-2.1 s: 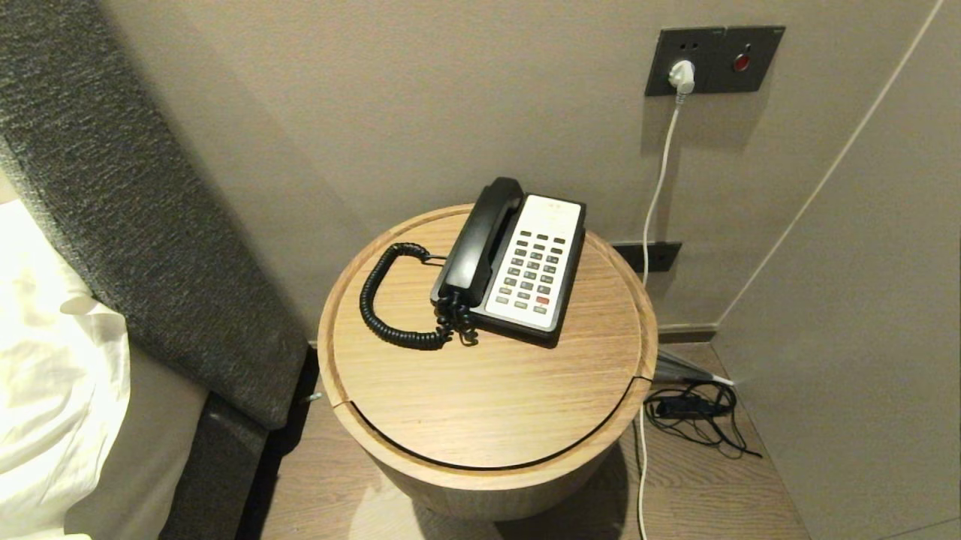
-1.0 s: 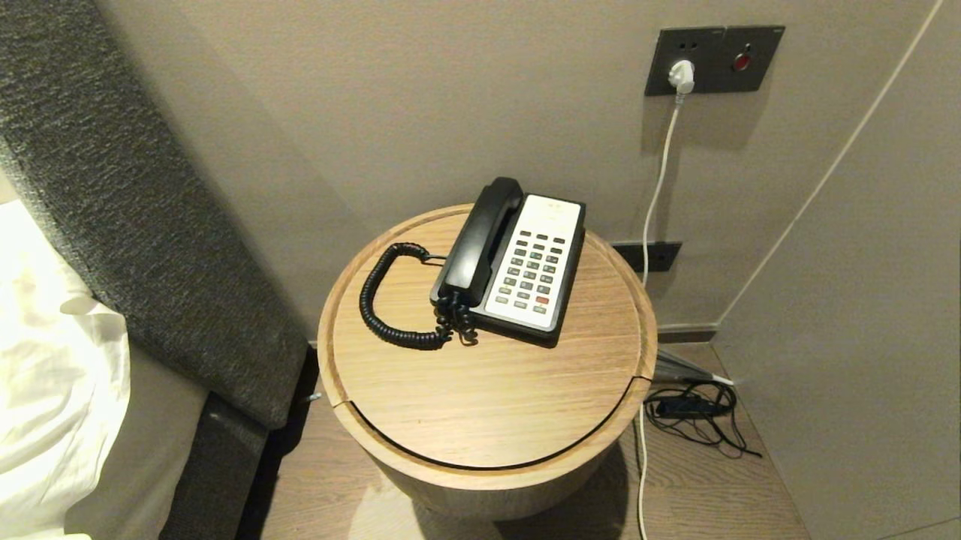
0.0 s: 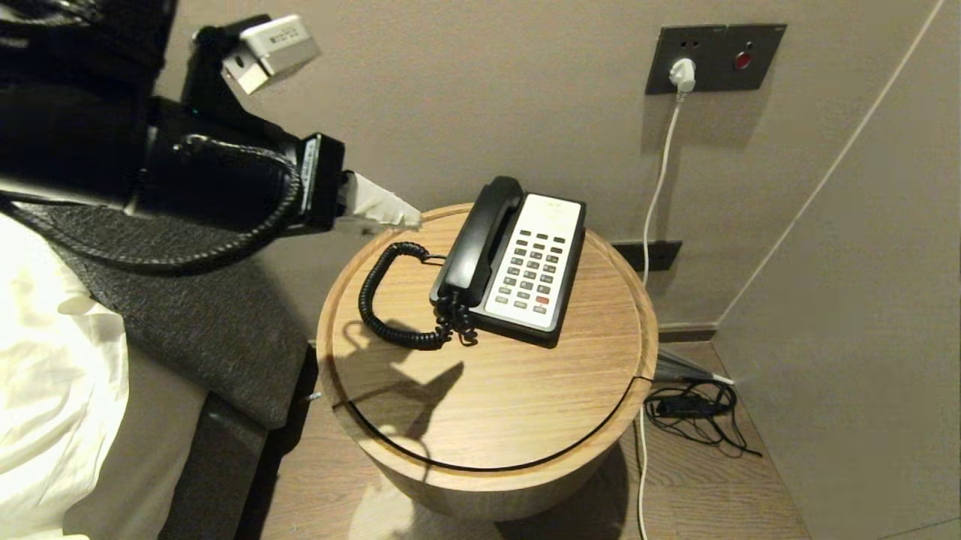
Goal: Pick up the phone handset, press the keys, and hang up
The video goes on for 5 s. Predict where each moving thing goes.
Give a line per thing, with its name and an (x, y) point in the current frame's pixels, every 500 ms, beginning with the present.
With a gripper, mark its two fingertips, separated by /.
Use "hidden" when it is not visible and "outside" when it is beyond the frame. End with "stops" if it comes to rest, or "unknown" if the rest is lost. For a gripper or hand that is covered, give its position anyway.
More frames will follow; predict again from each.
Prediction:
black phone handset: (479, 241) (479, 241) (479, 241) (478, 241) (478, 240) (478, 240) (480, 240) (482, 240) (463, 211) (435, 168) (408, 124)
robot's left gripper: (372, 225)/(418, 220) (414, 206)/(480, 208) (433, 225)/(504, 240) (460, 233)/(484, 239) (461, 229)/(485, 234) (448, 231)/(497, 242) (447, 231)/(509, 245) (454, 234)/(503, 245) (465, 233)/(491, 239) (452, 208)/(480, 213) (402, 127)/(436, 128)

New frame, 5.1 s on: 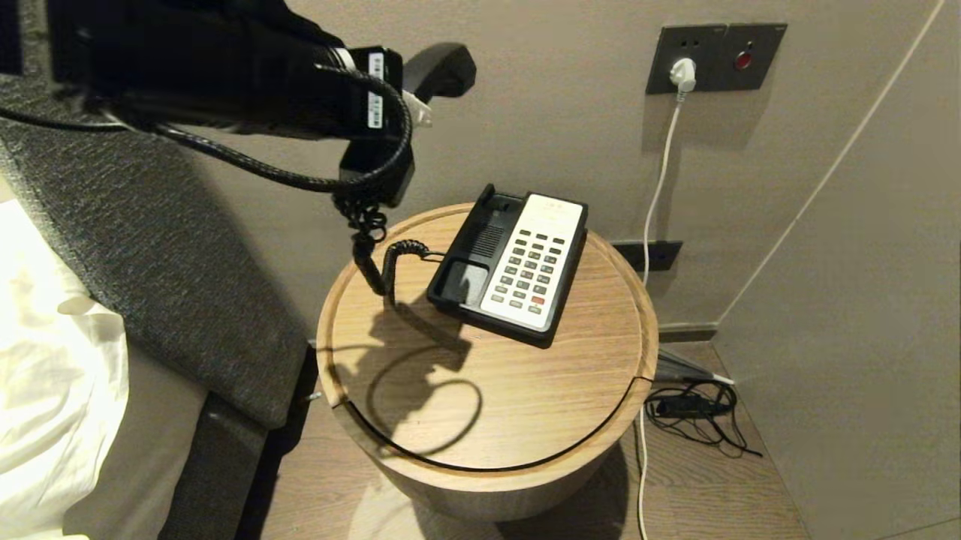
black phone handset: (404, 118) (231, 56) (92, 18) (81, 58) (120, 77) (162, 87) (161, 90) (164, 89) (164, 93) stops
robot's left gripper: (388, 114)/(422, 114) (208, 11)/(249, 0) outside (78, 44)/(110, 17) (127, 82)/(159, 57) (159, 91)/(192, 68) (159, 96)/(191, 73) (161, 96)/(193, 74) (161, 100)/(193, 79) (162, 104)/(194, 83) (162, 110)/(194, 89)
robot's right gripper: outside outside outside (806, 162)/(808, 163) (592, 231)/(593, 231) (570, 245)/(572, 245) (551, 248)/(552, 248) (548, 251)/(549, 251) (550, 253)/(552, 253) (554, 256)/(555, 256) (561, 238)/(563, 238)

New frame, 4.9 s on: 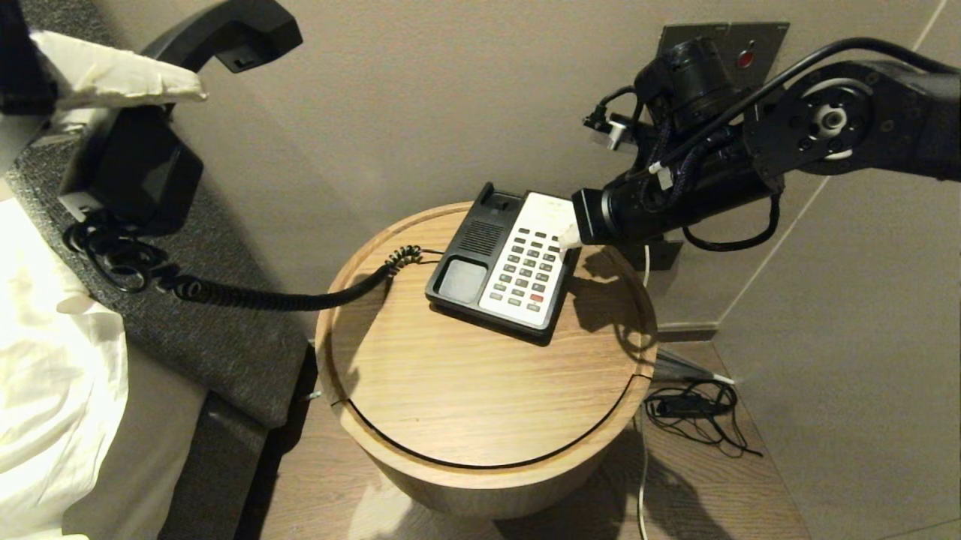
black phone handset: (165, 99) (169, 103) (168, 106) (169, 112) (171, 110) (175, 114) (178, 123) (181, 129) (184, 133) (186, 136) (201, 146)
robot's left gripper: (162, 107)/(193, 86) (164, 113)/(195, 93) (167, 119)/(198, 99) (169, 124)/(201, 105) (168, 122)/(200, 102) (173, 127)/(204, 109) (178, 136)/(209, 119) (182, 141)/(213, 124) (184, 146)/(216, 129) (186, 148)/(218, 131) (188, 156)/(220, 141)
robot's right gripper: (561, 241)/(563, 241) (552, 250)/(553, 250) (539, 272)/(541, 271) (541, 276)/(543, 276) (545, 277)/(546, 276) (558, 268)/(559, 268) (543, 293)/(544, 293) (537, 304)/(538, 304) (532, 305)/(534, 305) (534, 304)/(535, 303) (561, 275)/(562, 275)

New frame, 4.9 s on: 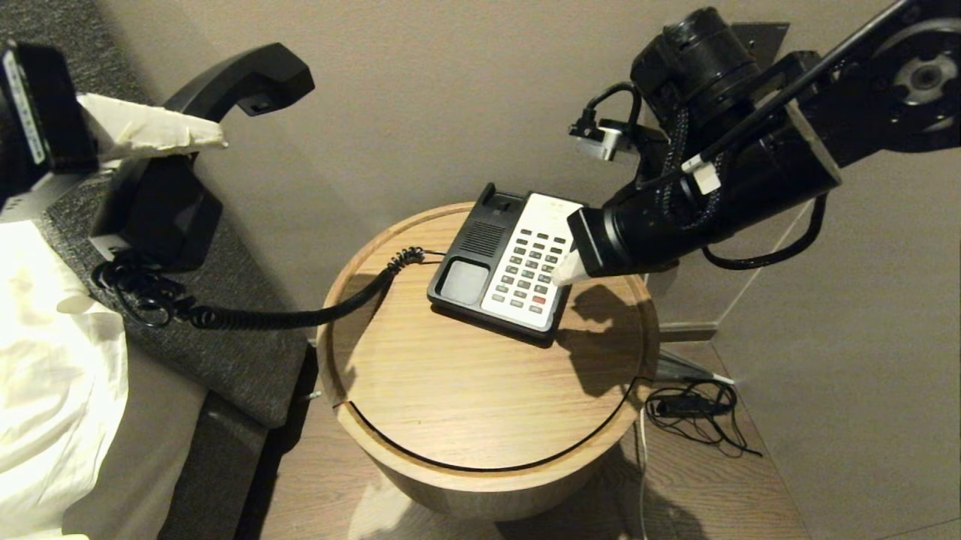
black phone handset: (186, 139) (293, 187) (387, 202) (440, 219) (464, 231) (472, 234) stops
robot's left gripper: (185, 152)/(217, 136) (272, 203)/(302, 194) (392, 200)/(423, 205) (430, 211)/(459, 217) (454, 216)/(483, 223) (460, 225)/(487, 231) (465, 232)/(491, 238) (467, 231)/(493, 238) (466, 236)/(496, 243) (454, 227)/(512, 241) (443, 206)/(488, 213)
robot's right gripper: (555, 278)/(557, 277) (675, 211)/(677, 211) outside outside outside outside outside outside outside outside outside

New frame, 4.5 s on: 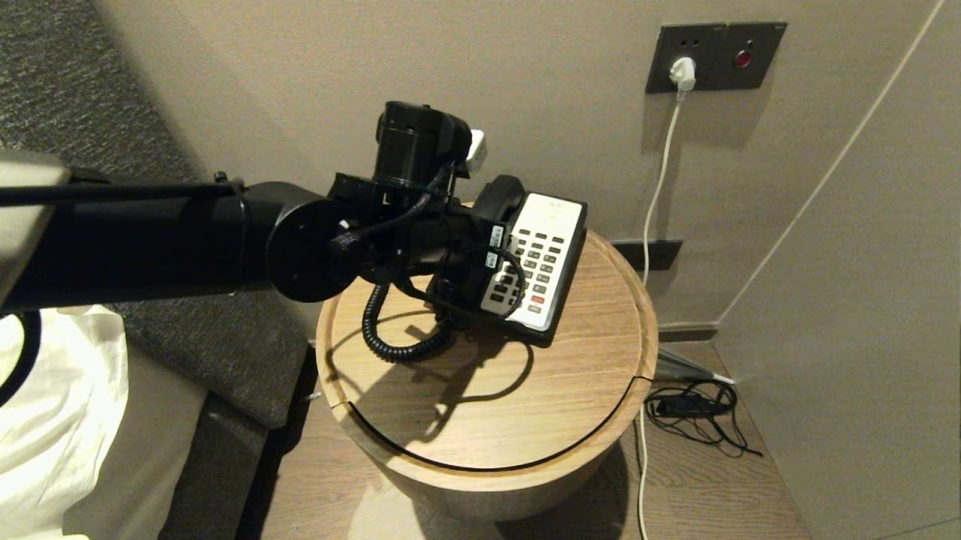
robot's left gripper: (453, 226)/(512, 240) (442, 204)/(484, 210) (371, 162)/(374, 163) (239, 171)/(242, 170) (222, 179)/(226, 178) (224, 188)/(227, 187) (222, 208)/(226, 207) (222, 214)/(225, 213) (224, 222)/(228, 221) (227, 229)/(231, 228) (227, 232)/(231, 231)
robot's right gripper: outside outside outside (807, 299)/(809, 300) (618, 294)/(620, 294) (568, 286)/(570, 286) (556, 288)/(558, 288) (542, 300)/(543, 300) (536, 303)/(538, 303) (535, 306)/(537, 306) (541, 298)/(543, 298)

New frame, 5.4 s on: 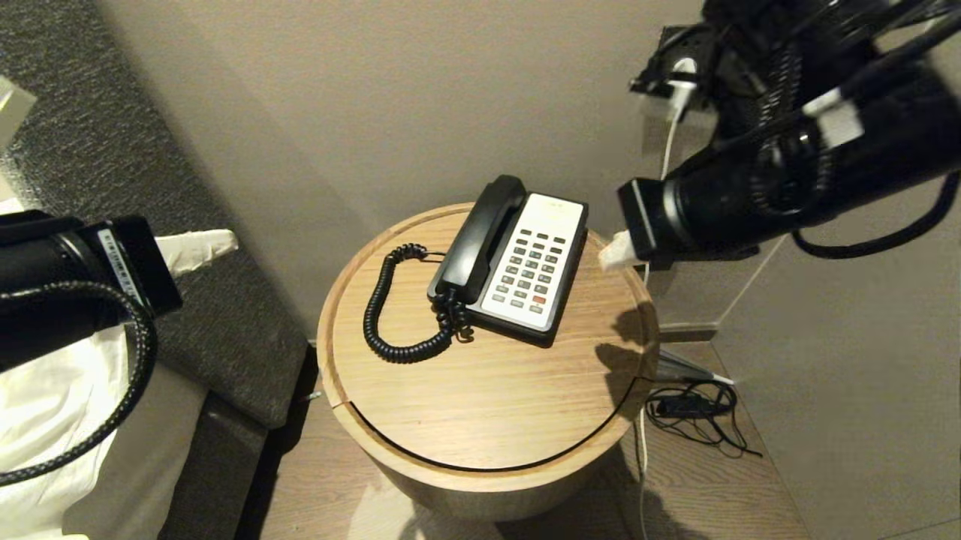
robot's left gripper: (223, 239)/(227, 239) (103, 285)/(108, 284) outside outside outside stops
robot's right gripper: (604, 260)/(606, 260) (896, 183)/(897, 184) outside outside outside outside outside outside outside stops

